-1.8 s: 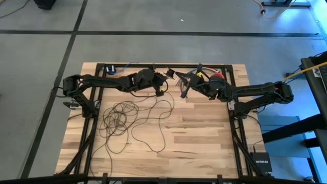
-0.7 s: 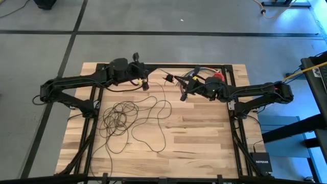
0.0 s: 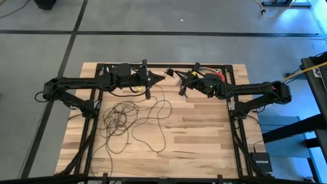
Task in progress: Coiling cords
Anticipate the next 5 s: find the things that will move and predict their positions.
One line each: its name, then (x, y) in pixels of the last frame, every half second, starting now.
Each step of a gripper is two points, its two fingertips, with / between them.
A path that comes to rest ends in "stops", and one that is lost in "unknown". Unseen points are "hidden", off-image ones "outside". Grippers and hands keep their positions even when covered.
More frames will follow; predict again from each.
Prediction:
robot's left gripper: (165, 78)/(165, 78) (177, 87)/(177, 87) (178, 85)/(178, 85) (177, 82)/(177, 82) (177, 82)/(177, 82) (176, 86)/(176, 86) (174, 85)/(174, 88) (172, 85)/(172, 89) (170, 86)/(170, 89) (168, 86)/(168, 89) (168, 87)/(168, 87)
robot's right gripper: (175, 71)/(175, 71) (175, 68)/(176, 68) (176, 66)/(176, 66) (175, 67)/(175, 67) (175, 63)/(175, 63) stops

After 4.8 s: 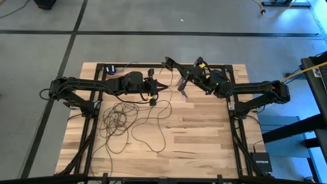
robot's left gripper: (168, 86)/(168, 87) (172, 90)/(172, 91) (166, 81)/(166, 81) (154, 69)/(154, 69) (162, 81)/(162, 81) (164, 80)/(164, 80) (162, 81)/(162, 81) (155, 68)/(155, 68) (154, 69)/(154, 69) (160, 80)/(160, 80) (175, 93)/(175, 93)
robot's right gripper: (175, 64)/(175, 63) (175, 63)/(175, 63) (174, 65)/(174, 65) (172, 71)/(172, 71) (173, 67)/(173, 67) (172, 70)/(172, 69) (174, 67)/(174, 67) (172, 70)/(172, 70) (175, 68)/(175, 67) (174, 65)/(174, 64) (172, 61)/(172, 61)

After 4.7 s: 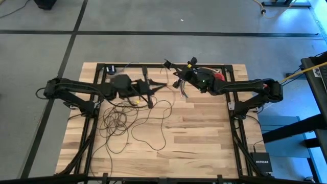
robot's left gripper: (167, 85)/(167, 85) (176, 95)/(176, 95) (172, 91)/(172, 91) (164, 79)/(164, 79) (159, 70)/(159, 70) (164, 73)/(164, 73) (170, 80)/(170, 80) (176, 80)/(176, 80) (175, 80)/(175, 80) (175, 80)/(175, 80) (173, 81)/(174, 83)
robot's right gripper: (172, 64)/(172, 64) (170, 61)/(170, 61) (170, 62)/(170, 62) (174, 67)/(174, 66) (177, 72)/(177, 72) (176, 73)/(176, 73) (174, 70)/(174, 69) (173, 69)/(173, 69) (174, 66)/(174, 66) (175, 65)/(175, 65) (176, 62)/(176, 61)

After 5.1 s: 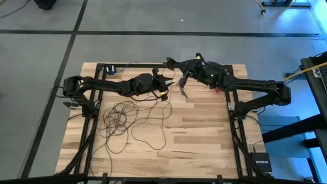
robot's left gripper: (173, 80)/(174, 82) (172, 81)/(173, 84) (171, 82)/(172, 86) (170, 83)/(171, 87) (170, 86)/(171, 86) (170, 84)/(170, 84) (174, 87)/(174, 87) (172, 83)/(172, 83) (161, 78)/(161, 78) (158, 71)/(158, 71) (157, 69)/(157, 69)
robot's right gripper: (176, 63)/(176, 62) (175, 63)/(176, 63) (175, 64)/(175, 64) (175, 64)/(175, 64) (175, 64)/(175, 64) (174, 62)/(174, 62) (173, 62)/(173, 62) (173, 62)/(174, 62) (176, 69)/(176, 69) (177, 74)/(178, 74) (177, 74)/(177, 74)

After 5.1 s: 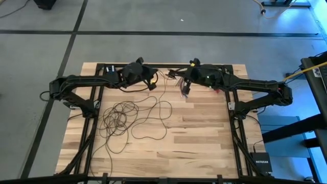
robot's left gripper: (158, 70)/(158, 71) (155, 64)/(155, 65) (162, 71)/(162, 71) (161, 70)/(161, 70) (161, 70)/(161, 70) (157, 64)/(157, 64) (160, 70)/(160, 71) (168, 79)/(168, 79) (170, 83)/(170, 84) stops
robot's right gripper: (177, 73)/(177, 72) (176, 75)/(176, 75) (178, 74)/(178, 74) (178, 74)/(178, 74) (177, 75)/(177, 75) (176, 76)/(176, 76) (176, 70)/(176, 70) (172, 67)/(172, 67) (168, 67)/(168, 67) (166, 65)/(166, 65) (165, 64)/(165, 64)

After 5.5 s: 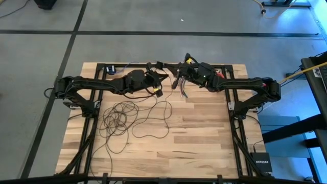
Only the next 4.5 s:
robot's left gripper: (168, 76)/(168, 76) (165, 80)/(165, 80) (165, 84)/(166, 89) (169, 85)/(170, 89) (171, 87)/(172, 89) (166, 83)/(166, 83) (159, 79)/(159, 79) (152, 73)/(152, 73) (156, 75)/(156, 75) (164, 84)/(164, 84)
robot's right gripper: (164, 65)/(164, 65) (167, 63)/(167, 63) (167, 64)/(167, 64) (167, 64)/(167, 64) (167, 64)/(167, 64) (168, 69)/(168, 69) (173, 80)/(173, 80) (178, 83)/(178, 83) (178, 82)/(178, 82) (172, 77)/(172, 77)

